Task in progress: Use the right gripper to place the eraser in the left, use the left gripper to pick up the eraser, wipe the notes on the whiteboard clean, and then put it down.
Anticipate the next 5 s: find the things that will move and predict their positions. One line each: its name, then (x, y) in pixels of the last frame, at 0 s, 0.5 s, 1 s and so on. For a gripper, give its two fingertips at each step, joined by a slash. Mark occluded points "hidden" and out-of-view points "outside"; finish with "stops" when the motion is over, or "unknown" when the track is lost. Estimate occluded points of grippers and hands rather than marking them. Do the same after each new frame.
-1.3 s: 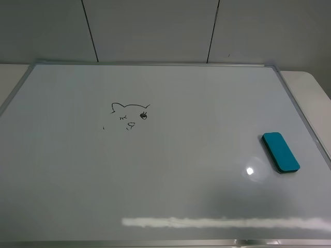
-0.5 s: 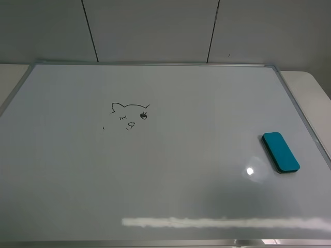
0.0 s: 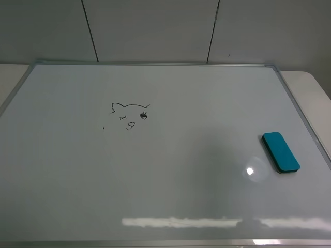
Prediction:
teal whiteboard eraser: (280, 152) (280, 152) (280, 152) (280, 152) (246, 158) (211, 163) (176, 169) (115, 169) (82, 163) (70, 159) (77, 156)
right gripper: outside outside outside (277, 150)/(291, 142) (241, 158)/(256, 148) (205, 165)/(220, 155) (168, 173)/(183, 161) (106, 173)/(122, 161) (74, 167)/(90, 155) (62, 161)/(78, 150) (68, 141)/(93, 120)

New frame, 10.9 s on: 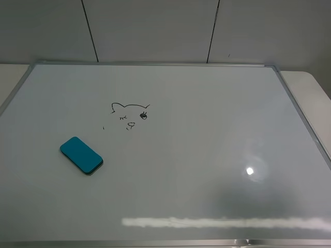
left gripper: outside outside outside outside (2, 142)/(42, 119) (14, 154)/(66, 130) (38, 156)/(84, 134) (42, 156)/(85, 132) (49, 159)/(90, 134) (57, 166)/(96, 140) (62, 167)/(96, 145)

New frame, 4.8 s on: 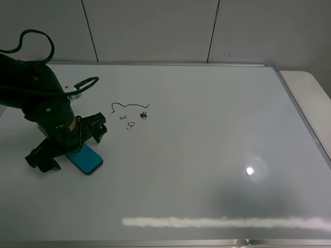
teal whiteboard eraser: (81, 156) (80, 157) (79, 152) (76, 141) (73, 122) (77, 113) (86, 111) (113, 114) (151, 119) (129, 112) (107, 105)
left gripper: (61, 169)/(98, 143) (65, 165)/(92, 148) (66, 155)/(88, 145) (64, 140)/(87, 134) (61, 118)/(84, 119) (66, 107)/(87, 113) (77, 106)/(95, 111) (104, 109)/(122, 114) (141, 114)/(161, 120) (119, 107)/(138, 113) (98, 100)/(116, 106)

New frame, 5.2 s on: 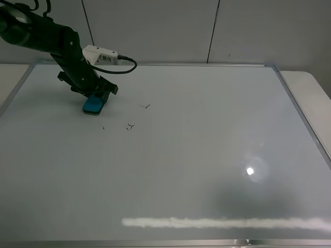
teal whiteboard eraser: (97, 101) (105, 101) (114, 100) (122, 100) (110, 111) (117, 125) (131, 131) (127, 130) (84, 125) (59, 145) (48, 140)
left gripper: (87, 97)/(105, 102) (96, 97)/(114, 102) (104, 96)/(122, 102) (113, 96)/(131, 101) (100, 108)/(120, 112) (106, 123)/(126, 126) (120, 128)/(141, 131) (117, 127)/(138, 130) (74, 124)/(95, 125) (49, 142)/(71, 145) (37, 138)/(60, 141)

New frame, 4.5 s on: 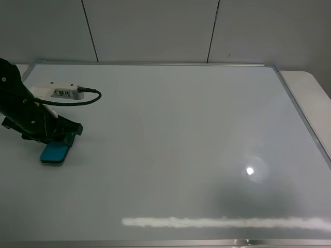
teal whiteboard eraser: (58, 146) (48, 140) (37, 134) (40, 139) (41, 142) stops
left gripper: (48, 143)/(70, 146) (37, 137)/(60, 140) (26, 132)/(50, 134) (24, 136)/(55, 139) (21, 138)/(59, 141) (14, 127)/(58, 130) outside outside outside outside outside

